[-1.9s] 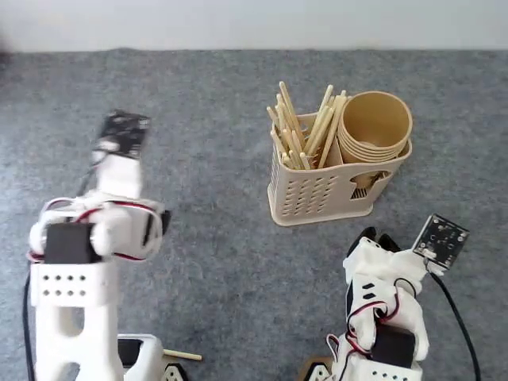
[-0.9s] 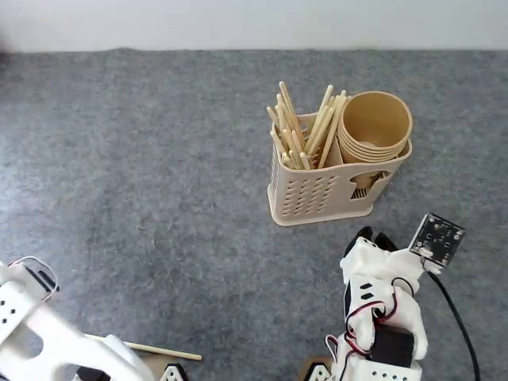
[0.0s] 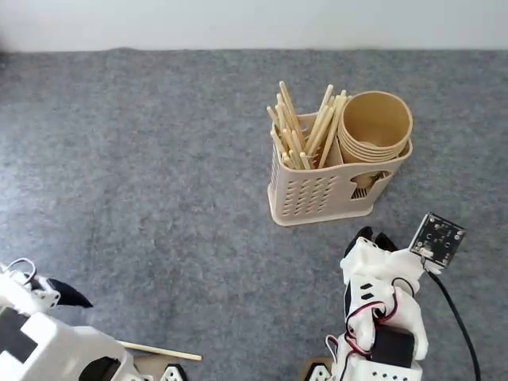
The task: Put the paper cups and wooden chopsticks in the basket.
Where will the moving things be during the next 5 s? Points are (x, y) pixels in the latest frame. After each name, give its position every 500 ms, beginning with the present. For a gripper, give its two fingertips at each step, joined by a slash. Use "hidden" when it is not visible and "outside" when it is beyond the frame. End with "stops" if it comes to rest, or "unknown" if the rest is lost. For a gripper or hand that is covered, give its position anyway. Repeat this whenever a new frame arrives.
wooden chopstick: (126, 344) (125, 348) (124, 352) (127, 325) (147, 281) (162, 217) (188, 173) (234, 162) (280, 151) (299, 147) (299, 147)
left gripper: (55, 336)/(93, 306) (63, 339)/(85, 321) (71, 342)/(76, 336) (86, 287)/(93, 281) (121, 230)/(130, 225) (139, 168)/(148, 165) (165, 127)/(174, 124) (211, 117)/(220, 114) (256, 107)/(266, 104) (240, 89)/(252, 85) (183, 66)/(197, 60)

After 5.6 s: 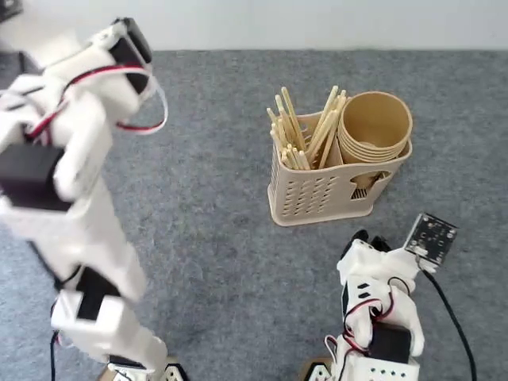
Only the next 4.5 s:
left gripper: (113, 39)/(132, 30) (95, 132)/(113, 121) (118, 183)/(130, 177) (130, 208)/(140, 202) (137, 230)/(146, 223) (145, 251)/(153, 244) (143, 260)/(151, 255) (141, 265)/(148, 262) stops
right gripper: (365, 230)/(376, 237) (358, 230)/(370, 237) (357, 233)/(368, 239) (357, 246)/(366, 250) (356, 261)/(365, 264) (355, 276)/(364, 277) (355, 280)/(364, 281) stops

